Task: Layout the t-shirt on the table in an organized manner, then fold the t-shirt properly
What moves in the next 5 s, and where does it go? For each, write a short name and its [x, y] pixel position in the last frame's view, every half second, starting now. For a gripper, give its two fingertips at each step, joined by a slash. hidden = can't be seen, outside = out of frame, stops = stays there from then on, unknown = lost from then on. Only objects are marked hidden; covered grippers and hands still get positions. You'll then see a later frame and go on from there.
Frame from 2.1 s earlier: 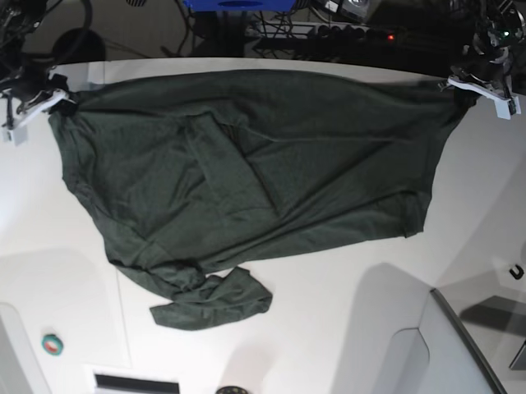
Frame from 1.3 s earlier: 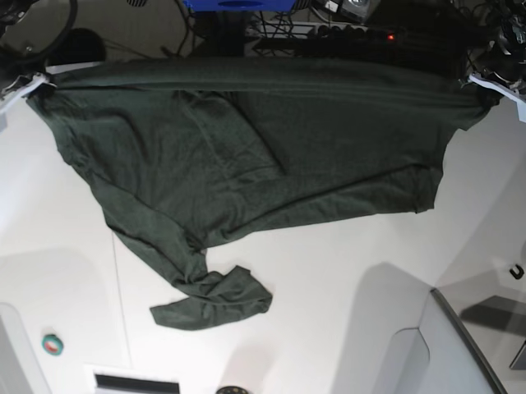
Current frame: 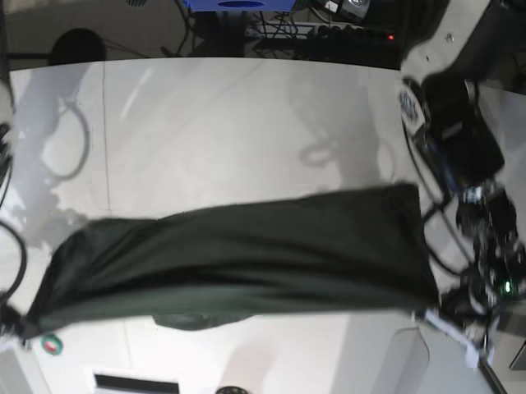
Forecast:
dark green t-shirt: [244, 259] [185, 363] [224, 243] [231, 226] [238, 209] [239, 199] [240, 191] [241, 185] stops
robot's left gripper: [442, 313]/[440, 313] outside [432, 226]/[430, 226] [446, 153]/[445, 153] [444, 131]/[443, 131] [453, 133]/[452, 133] [448, 118]/[447, 118] [451, 112]/[449, 112] [467, 115]/[439, 113] [469, 136]/[469, 136] [432, 119]/[432, 119]
robot's right gripper: [39, 332]/[38, 331] outside [53, 212]/[52, 211] [57, 146]/[56, 145] [68, 116]/[67, 115] [67, 108]/[66, 108] [68, 96]/[67, 96] [69, 92]/[68, 91] [61, 106]/[48, 97] [42, 171]/[41, 170] [68, 184]/[68, 183]

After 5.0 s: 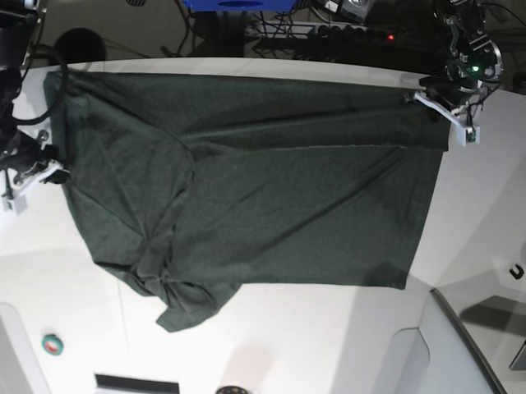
dark green t-shirt: [241, 185] [241, 186] [241, 186] [241, 186] [241, 186] [241, 186] [241, 186] [242, 184] [246, 173] stops
robot's left gripper: [432, 119]/[432, 119] [435, 122]/[435, 122] [444, 133]/[444, 133] [442, 134]/[442, 134] [448, 133]/[448, 133] [453, 131]/[453, 131] [462, 138]/[462, 138] [443, 127]/[443, 127] [448, 112]/[448, 112] [485, 158]/[485, 158] outside
robot's right gripper: [68, 184]/[68, 183] [64, 185]/[63, 185] [51, 199]/[50, 199] [81, 139]/[81, 139] [112, 105]/[112, 105] [89, 117]/[88, 117] [87, 117]/[87, 117] [88, 106]/[88, 106] [83, 98]/[83, 98] [97, 239]/[78, 240] [160, 258]/[134, 257]

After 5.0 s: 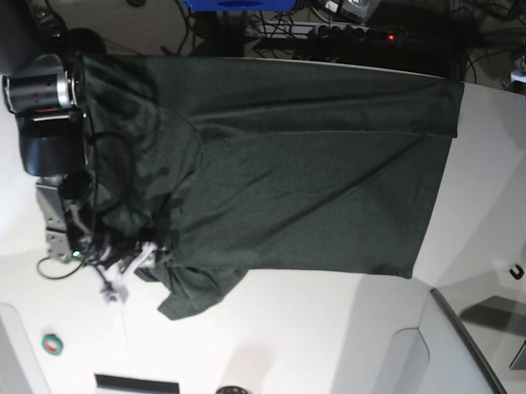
robot's left gripper: outside outside outside outside [522, 110]/[522, 110] outside outside outside outside outside outside
robot's right gripper: [160, 258]/[134, 257] [161, 253]/[159, 253] [178, 250]/[176, 251] [190, 172]/[188, 173] [206, 118]/[184, 128] [205, 244]/[183, 249] [211, 239]/[191, 241] [206, 236]/[205, 236] [212, 242]/[211, 243] [281, 168]/[280, 168] [392, 137]/[392, 138]

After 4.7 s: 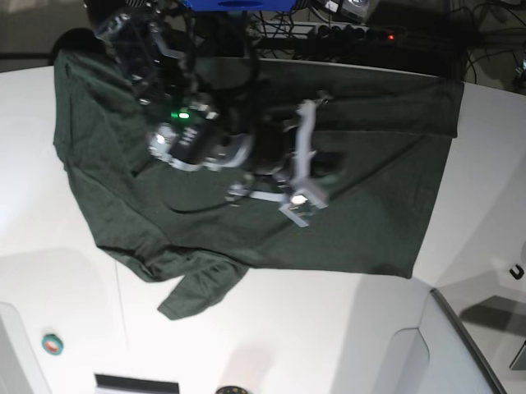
robot's left gripper: outside outside outside outside [460, 126]/[460, 126] [461, 112]/[461, 112] [471, 136]/[471, 136] [453, 133]/[452, 133] [464, 140]/[464, 140] [410, 137]/[410, 137] [426, 128]/[426, 128]
robot's right gripper: [336, 164]/[336, 165] [392, 133]/[391, 134] [388, 147]/[383, 154] [249, 192]/[245, 195] [166, 150]/[165, 150] [148, 153]/[147, 153] [134, 180]/[133, 180] [108, 259]/[93, 257] [101, 262]/[82, 258] [114, 279]/[95, 275] [118, 282]/[99, 279]

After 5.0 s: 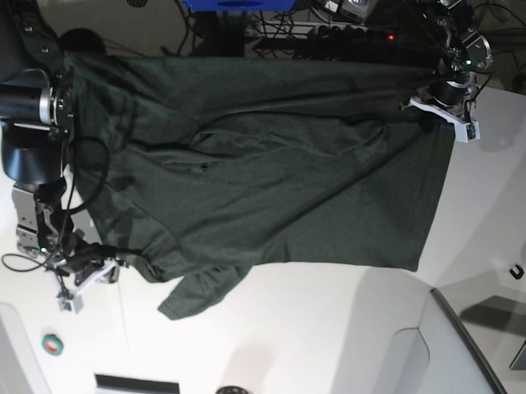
robot's left gripper: [426, 128]/[426, 128] [443, 158]/[443, 158] [470, 147]/[470, 147] [474, 133]/[474, 133] [474, 133]/[474, 133] [473, 134]/[473, 134] [473, 134]/[473, 134] [474, 132]/[474, 132] [468, 125]/[468, 125] [471, 126]/[471, 126] [475, 128]/[475, 128]
robot's right gripper: [118, 282]/[99, 279] [127, 277]/[108, 275] [128, 262]/[109, 260] [113, 250]/[111, 250] [110, 257]/[110, 257] [118, 229]/[118, 229] [124, 200]/[103, 202] [158, 244]/[139, 248] [147, 237]/[146, 237] [159, 238]/[139, 243] [147, 238]/[146, 239]

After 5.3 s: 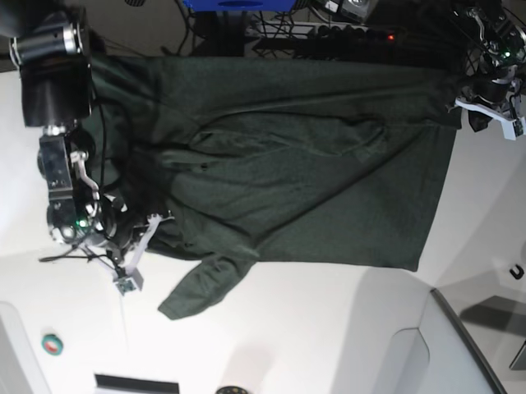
dark green t-shirt: [258, 162] [262, 159] [265, 158] [265, 158] [265, 157] [266, 155] [267, 152] [269, 150] stops
robot's left gripper: [476, 128]/[475, 128] [476, 131]/[475, 131] [476, 128]/[476, 128] [491, 115]/[491, 115] [490, 112]/[489, 112] [490, 113]/[490, 113] [490, 114]/[490, 114] [501, 118]/[500, 118] [500, 118]/[499, 118] outside outside
robot's right gripper: [153, 246]/[152, 247] [177, 180]/[169, 183] [218, 267]/[201, 268] [213, 269]/[196, 266] [208, 256]/[207, 256] [198, 277]/[197, 277] [170, 304]/[169, 304] [286, 194]/[286, 195] [281, 159]/[266, 181] [153, 160]/[137, 167] [115, 169]/[101, 167]

